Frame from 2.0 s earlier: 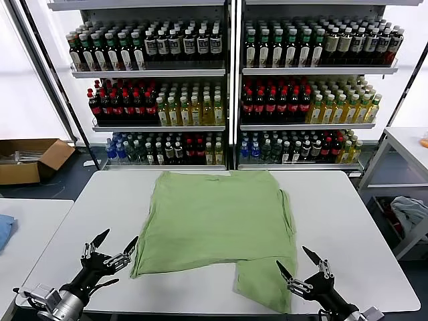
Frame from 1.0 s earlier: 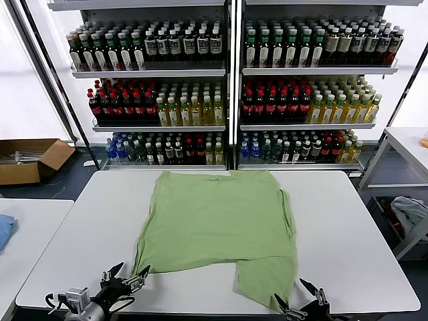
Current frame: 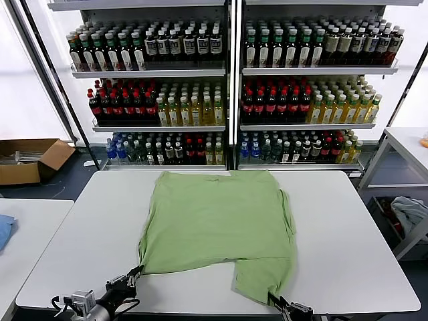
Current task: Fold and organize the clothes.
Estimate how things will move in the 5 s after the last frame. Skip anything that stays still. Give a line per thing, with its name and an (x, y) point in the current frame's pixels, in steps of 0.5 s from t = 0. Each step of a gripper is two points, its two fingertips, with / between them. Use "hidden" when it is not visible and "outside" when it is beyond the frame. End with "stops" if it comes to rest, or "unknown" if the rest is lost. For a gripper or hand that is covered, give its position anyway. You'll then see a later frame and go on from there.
green polo shirt: (221, 229) (220, 232) (218, 235) (217, 232) (217, 225) (217, 217) (217, 214) (217, 214) (217, 214) (216, 217) (214, 226)
robot's left gripper: (142, 268)/(143, 268) (137, 265)/(139, 265) (134, 271)/(136, 271) (136, 252)/(137, 252) (142, 229)/(143, 229) (143, 222)/(145, 222) (127, 226)/(142, 224) (129, 238)/(152, 236) (138, 241)/(150, 240) (141, 243)/(143, 243) (137, 255)/(139, 255)
robot's right gripper: (268, 290)/(267, 291) (265, 291)/(264, 293) (268, 294)/(267, 295) (275, 258)/(274, 259) (281, 225)/(280, 226) (280, 216)/(278, 216) (297, 218)/(283, 221) (297, 238)/(277, 245) (285, 247)/(278, 249) (281, 254)/(280, 254) (280, 271)/(278, 272)

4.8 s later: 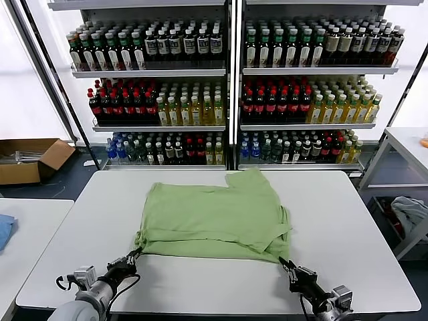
green polo shirt: (215, 220) (212, 236) (209, 250) stops
robot's left gripper: (140, 249)/(141, 249) (130, 266)/(131, 266) (123, 287)/(125, 287) (110, 279)/(129, 279) (111, 252)/(137, 252) (118, 227)/(141, 228) (123, 213)/(144, 213) (129, 213)/(149, 213) (142, 218)/(151, 219) (146, 217)/(147, 217) (143, 210)/(145, 210)
robot's right gripper: (280, 261)/(279, 262) (282, 288)/(280, 288) (286, 293)/(282, 294) (294, 262)/(276, 269) (293, 220)/(271, 229) (278, 201)/(259, 207) (268, 192)/(250, 197) (261, 191)/(245, 195) (251, 194)/(245, 195) (249, 192)/(247, 192) (251, 188)/(250, 188)

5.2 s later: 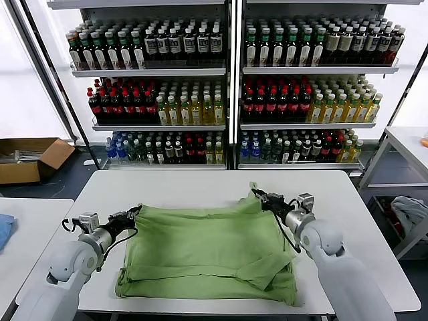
green polo shirt: (208, 251) (209, 257) (209, 263) (210, 268) (210, 268) (209, 268) (186, 264) (130, 255) (124, 253) (138, 257) (144, 260)
robot's left gripper: (141, 207)/(142, 207) (136, 219)/(137, 219) (132, 251)/(135, 252) (110, 254)/(129, 256) (110, 267)/(138, 263) (127, 272)/(141, 269) (125, 261)/(127, 261) (59, 232)/(61, 232) (57, 212)/(60, 212) (122, 229)/(124, 229) (165, 249)/(168, 250)
robot's right gripper: (254, 192)/(253, 192) (266, 216)/(265, 217) (280, 246)/(274, 248) (313, 233)/(292, 238) (327, 229)/(301, 236) (328, 226)/(302, 233) (322, 222)/(296, 229) (314, 219)/(289, 226) (315, 222)/(290, 229) stops

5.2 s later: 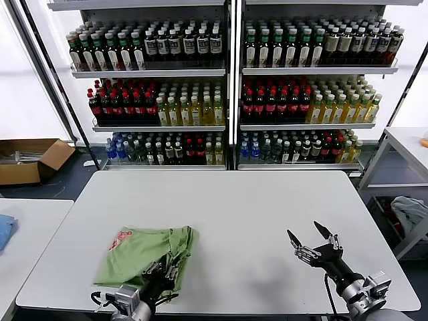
green polo shirt: (146, 261) (147, 261) (148, 261) (150, 261) (154, 261) (141, 259) (95, 252) (58, 246) (97, 246) (152, 245) (162, 246)
robot's left gripper: (171, 253)/(178, 255) (157, 238)/(181, 241) (95, 241)/(122, 239) (98, 249)/(124, 245) (118, 251)/(133, 248) (123, 250)/(125, 249) (64, 241)/(66, 241) (23, 220)/(26, 219) (128, 232)/(130, 231) (185, 230)/(187, 229) (183, 218)/(196, 211)
robot's right gripper: (313, 223)/(288, 231) (309, 224)/(283, 232) (307, 228)/(282, 235) (309, 229)/(283, 237) (309, 229)/(283, 237) (307, 229)/(282, 237) (306, 229)/(281, 236) (308, 230)/(283, 238) (310, 231)/(284, 238) (308, 232)/(282, 240) (284, 236)/(259, 244)

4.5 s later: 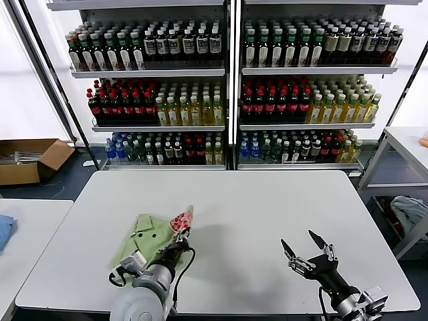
green polo shirt: (152, 245) (162, 246) (171, 248) (190, 249) (208, 249) (224, 249) stops
robot's left gripper: (185, 230)/(187, 229) (183, 218)/(196, 211) (124, 205)/(149, 200) (102, 204)/(130, 200) (98, 206)/(126, 200) (103, 207)/(131, 201) (106, 210)/(134, 204) (109, 215)/(137, 210) (113, 216)/(141, 212) (111, 212)/(139, 208) (107, 212)/(136, 210)
robot's right gripper: (308, 232)/(282, 240) (284, 236)/(259, 244) (234, 245)/(211, 255) (206, 246)/(195, 251) (215, 250)/(214, 251) (261, 246)/(257, 249) (273, 227)/(255, 239) (252, 224)/(228, 233) (241, 232)/(218, 238) (262, 209)/(236, 215) (302, 213)/(274, 217)

